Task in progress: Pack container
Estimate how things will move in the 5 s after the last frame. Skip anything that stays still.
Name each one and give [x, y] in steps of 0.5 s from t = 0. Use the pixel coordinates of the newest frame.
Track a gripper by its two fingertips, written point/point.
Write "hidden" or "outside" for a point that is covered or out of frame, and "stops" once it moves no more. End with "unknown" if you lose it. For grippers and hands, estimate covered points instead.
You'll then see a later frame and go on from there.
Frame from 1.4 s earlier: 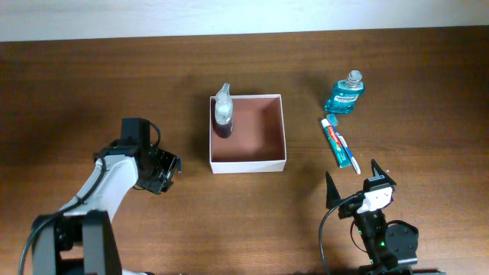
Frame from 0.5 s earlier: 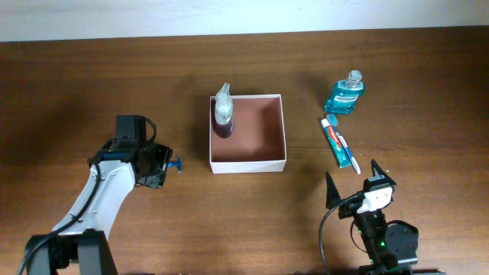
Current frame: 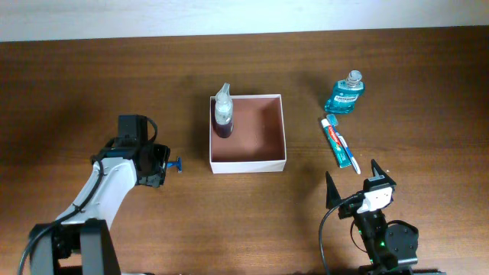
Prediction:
blue disposable razor: [164, 164] [164, 166] [164, 168] [164, 170] [171, 170] [171, 159] [175, 168] [178, 171] stops
robot's left gripper: [162, 173]/[166, 156] [164, 176]/[168, 160] [165, 173]/[167, 164] [166, 175]/[168, 170] [177, 174]/[178, 171] [175, 159]/[176, 156] [175, 150]/[177, 145] [178, 150]/[182, 141] [157, 157]/[169, 143] [173, 154]/[190, 147] [170, 157]/[184, 153]

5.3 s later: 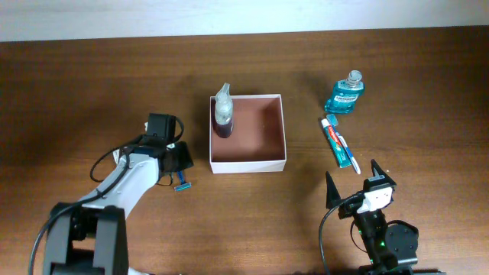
blue disposable razor: [179, 171] [179, 171] [178, 171] [177, 171] [191, 148] [214, 132] [223, 136] [220, 142] stops
robot's left gripper: [169, 162]/[186, 156] [172, 165]/[183, 161] [174, 166]/[180, 163] [176, 165]/[178, 165] [180, 128]/[183, 127] [221, 120]/[223, 120] [222, 122]/[224, 122] [206, 129]/[222, 128] [125, 158]/[149, 146] [96, 162]/[126, 139] [107, 168]/[136, 149]

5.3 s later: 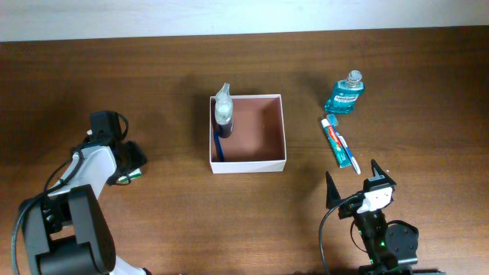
green and white soap box: [127, 163] [125, 165] [141, 128] [201, 118] [221, 122] [237, 134] [264, 151] stops
robot's left gripper: [118, 172]/[137, 159] [122, 167]/[133, 160] [140, 129]/[151, 122] [204, 118]/[217, 116] [215, 124]/[228, 123] [212, 125]/[233, 123] [179, 126]/[205, 120] [104, 159]/[140, 139] [98, 160]/[135, 140] stops
robot's right gripper: [328, 173]/[367, 162] [328, 173]/[367, 162] [328, 173]/[367, 162] [328, 173]/[367, 162] [328, 173]/[367, 162] [328, 173]/[367, 162] [328, 173]/[367, 162] [328, 173]/[367, 162] [328, 173]/[367, 162] [323, 173]/[362, 158] [307, 198]/[336, 165]

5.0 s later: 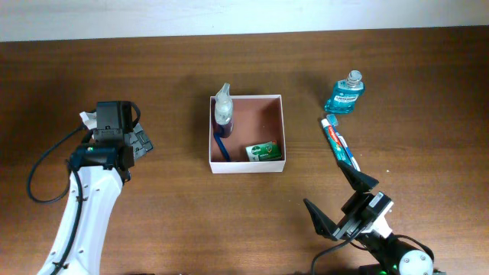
robot's right gripper: [307, 198]/[336, 165] [320, 150]/[352, 130] [315, 86]/[352, 76] [332, 84]/[367, 82] [337, 89]/[372, 90] [339, 93]/[373, 93] [347, 85]/[373, 84] [341, 78]/[374, 74] [340, 79]/[375, 75] [338, 78]/[370, 76] [347, 76]/[360, 76]

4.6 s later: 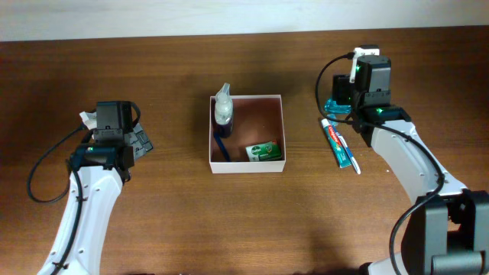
teal mouthwash bottle: [345, 95] [346, 95] [348, 94] [352, 93] [332, 97] [307, 101] [281, 105] [274, 105] [266, 105] [260, 105] [261, 106]
robot's right gripper: [340, 77]/[368, 76] [348, 76]/[359, 76] [350, 75]/[356, 75] [355, 74]/[362, 74] [341, 71]/[347, 70] [297, 77]/[304, 74] [277, 85]/[283, 82] [259, 85]/[265, 82] [253, 85]/[259, 83] [262, 85]/[267, 84] [262, 86]/[268, 85]

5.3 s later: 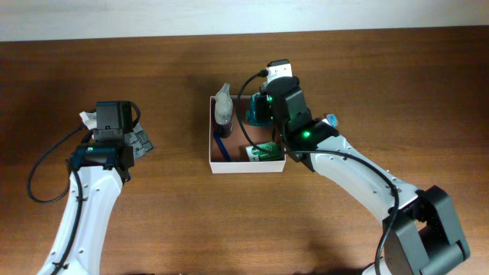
red and teal toothpaste tube: [335, 144] [335, 144] hidden [335, 144] [335, 144] [335, 144] [333, 144] [331, 144] [329, 144] [317, 135] [305, 125]
robot's right gripper: [262, 87]/[268, 86] [251, 89]/[279, 84] [269, 82]/[304, 76] [343, 123]/[384, 125] [331, 146]/[359, 148] [329, 145]/[340, 145] [328, 148]/[334, 147] [324, 149]/[333, 148] [327, 148]/[329, 148] [325, 150]/[326, 150] [313, 122]/[314, 122]

